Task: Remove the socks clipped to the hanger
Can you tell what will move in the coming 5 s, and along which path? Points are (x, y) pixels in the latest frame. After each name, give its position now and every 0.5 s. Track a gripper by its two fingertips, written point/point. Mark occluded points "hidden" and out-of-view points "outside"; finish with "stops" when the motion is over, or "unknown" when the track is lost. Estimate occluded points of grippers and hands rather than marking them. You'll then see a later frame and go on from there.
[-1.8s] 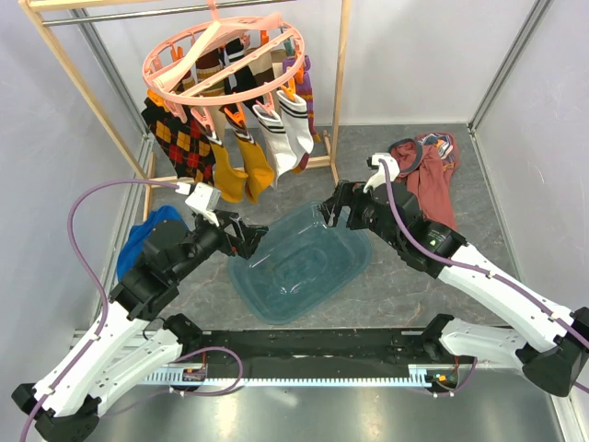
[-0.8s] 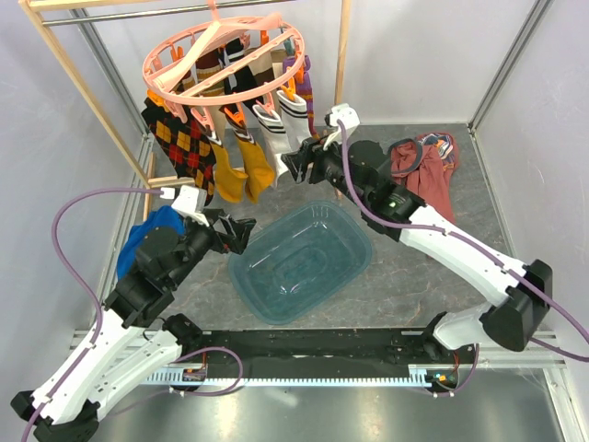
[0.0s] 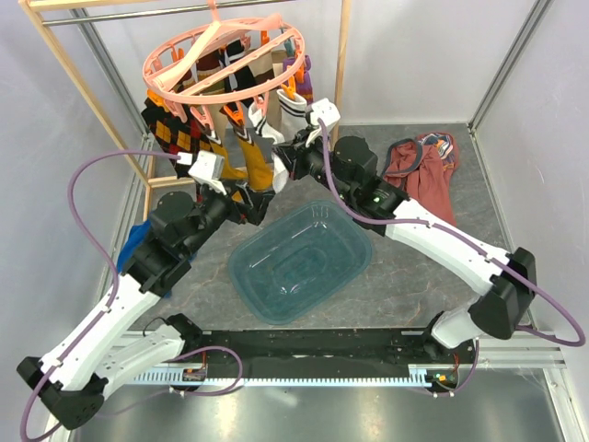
white sock with black stripes: (273, 146) (259, 159) (263, 171) (266, 176) (268, 177) (268, 178) (268, 179) stops
robot's left gripper: (244, 181)/(272, 190) (246, 186)/(271, 198) (265, 192)/(266, 193) (271, 197)/(271, 197) (274, 199)/(274, 199) stops
robot's right gripper: (275, 147)/(275, 147) (261, 161)/(261, 161) (261, 163)/(261, 163) (273, 116)/(294, 114) (251, 114)/(281, 108) (253, 109)/(280, 103) (266, 102)/(266, 102) (252, 108)/(277, 104) (256, 108)/(287, 102) (249, 104)/(283, 98) (241, 112)/(276, 104)

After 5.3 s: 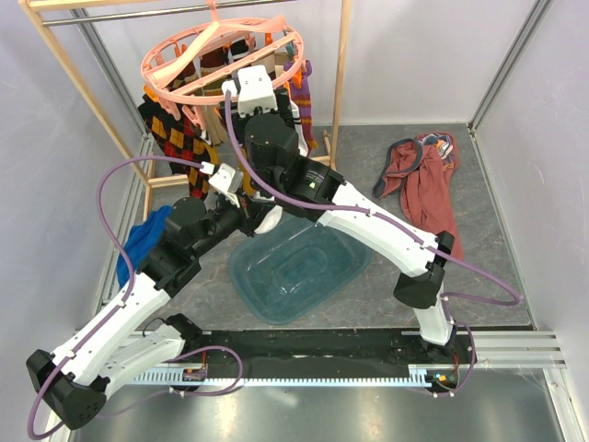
white sock with black stripes: (265, 184) (266, 191) (268, 207) (275, 229) (283, 253) (283, 259) (283, 265) (281, 287) stops
robot's left gripper: (274, 202)/(274, 202) (273, 202)/(273, 202) (273, 202)/(273, 202) (280, 217)/(280, 217) (291, 245)/(295, 247) (287, 249)/(305, 255) (286, 256)/(302, 265) (279, 268)/(298, 273) (265, 228)/(288, 236) (252, 194)/(278, 207) (251, 195)/(276, 208)
robot's right gripper: (244, 108)/(276, 100) (260, 101)/(263, 101) (246, 114)/(269, 109) (273, 138)/(316, 127) (305, 152)/(347, 144) (302, 151)/(344, 143) (303, 146)/(344, 140) (306, 144)/(347, 139) (303, 130)/(339, 123) (291, 134)/(318, 124) (290, 129)/(298, 125)

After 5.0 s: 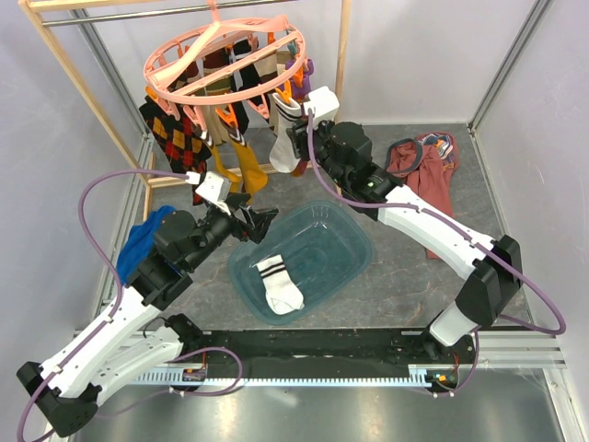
white sock with black stripes: (286, 134) (277, 135) (257, 144) (257, 153) (262, 159) (263, 162) (263, 163) (263, 168) (261, 186) (270, 220) (291, 253)
mustard sock with striped cuff: (248, 160) (248, 159) (237, 161) (227, 164) (227, 163) (227, 163) (226, 163) (229, 162) (221, 164) (239, 163) (228, 166)
mustard sock with striped cuff: (219, 166) (218, 165) (208, 166) (202, 166) (204, 166) (203, 166) (202, 166) (202, 166) (199, 165) (214, 165) (205, 166)
robot's left gripper: (251, 195)/(276, 207) (251, 195)/(275, 207) (248, 187)/(274, 196) (265, 178)/(265, 178) (269, 184)/(269, 184) (269, 184)/(269, 184) (268, 185)/(268, 185) (268, 186)/(268, 186) (268, 186)/(268, 186) (273, 212)/(273, 212) (290, 247)/(290, 247)
robot's right gripper: (289, 129)/(300, 124) (276, 133)/(276, 133) (257, 142)/(257, 142) (255, 142)/(257, 141) (267, 117)/(293, 112) (253, 108)/(286, 97) (255, 101)/(280, 92) (260, 98)/(266, 96) (256, 101)/(273, 95) (284, 137)/(319, 124) (324, 184)/(355, 171)

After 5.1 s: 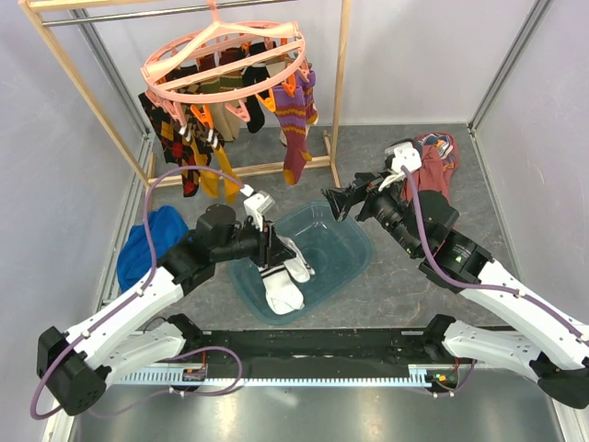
white sock with black stripes: (294, 259) (308, 255) stops
mustard sock with striped cuff: (226, 167) (227, 163) (231, 165) (228, 165) (233, 166) (231, 166) (230, 171) (233, 182) stops
robot's left gripper: (290, 250)/(295, 253) (269, 239)/(287, 248) (224, 198)/(250, 202) (212, 159)/(240, 160) (230, 155)/(232, 155) (227, 160)/(230, 160) (200, 136)/(225, 136) (197, 123)/(223, 121) (193, 117)/(217, 116) (195, 117)/(219, 117) (197, 111)/(217, 110)
robot's right gripper: (324, 187)/(355, 174) (324, 197)/(355, 186) (320, 195)/(350, 183) (284, 198)/(310, 182) (243, 194)/(268, 172) (231, 174)/(242, 164) (231, 171)/(231, 171) stops

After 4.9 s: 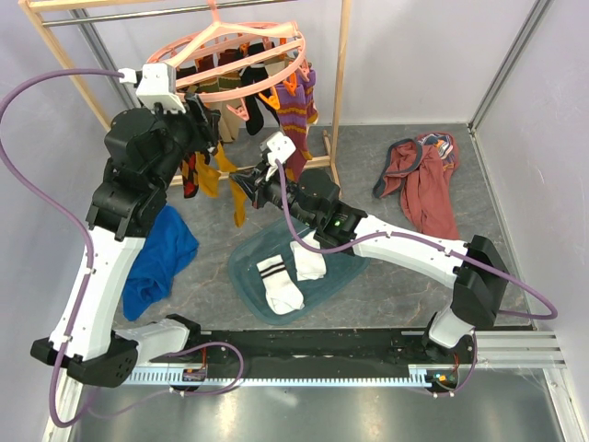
mustard sock with striped cuff: (232, 180) (232, 182) (264, 222) (298, 256) (302, 262) (303, 262) stops
mustard sock with striped cuff: (204, 166) (208, 166) (205, 166) (217, 167) (211, 167) (212, 166) (231, 176) (236, 170) (232, 170) stops
robot's left gripper: (195, 111)/(217, 111) (210, 106)/(210, 106) (212, 111)/(216, 111) (195, 132)/(217, 134) (191, 150)/(214, 149) (207, 148)/(207, 148) (223, 154)/(223, 154) (230, 150)/(230, 150) (204, 155)/(218, 156) (167, 122)/(188, 119) (172, 115)/(193, 112)
robot's right gripper: (232, 174)/(232, 174) (232, 175)/(232, 175) (263, 196)/(263, 196) (300, 239)/(304, 238) (315, 238)/(337, 232) (319, 236)/(339, 230) (289, 222)/(309, 205) (231, 187)/(251, 163) (236, 176)/(236, 176) stops

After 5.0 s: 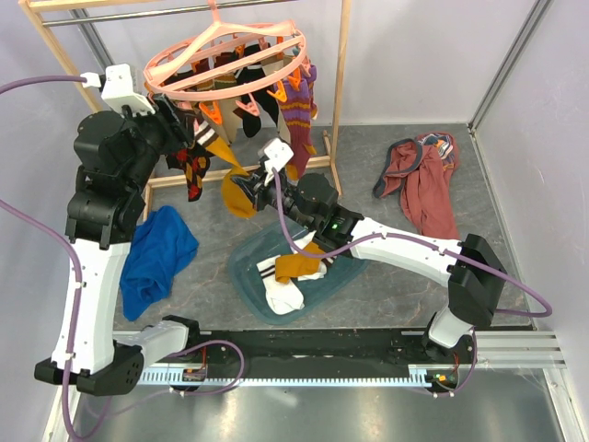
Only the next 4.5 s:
mustard sock with striped cuff: (230, 171) (237, 163) (237, 165) (237, 166) (238, 167) (240, 171) (253, 185) (281, 217) (315, 250) (321, 257)
robot's left gripper: (172, 114)/(192, 111) (177, 116)/(196, 115) (179, 107)/(197, 106) (177, 105)/(195, 104) (183, 106)/(193, 105) (186, 105)/(194, 104) (186, 105)/(194, 104) (194, 111)/(202, 110) (184, 134)/(202, 133) (177, 145)/(197, 141)
robot's right gripper: (234, 175)/(234, 175) (242, 165)/(242, 165) (241, 166)/(241, 166) (241, 167)/(241, 167) (241, 168)/(241, 168) (241, 169)/(241, 169) (244, 170)/(244, 170) (270, 201)/(271, 200) (294, 244)/(313, 240) (303, 243)/(331, 239)

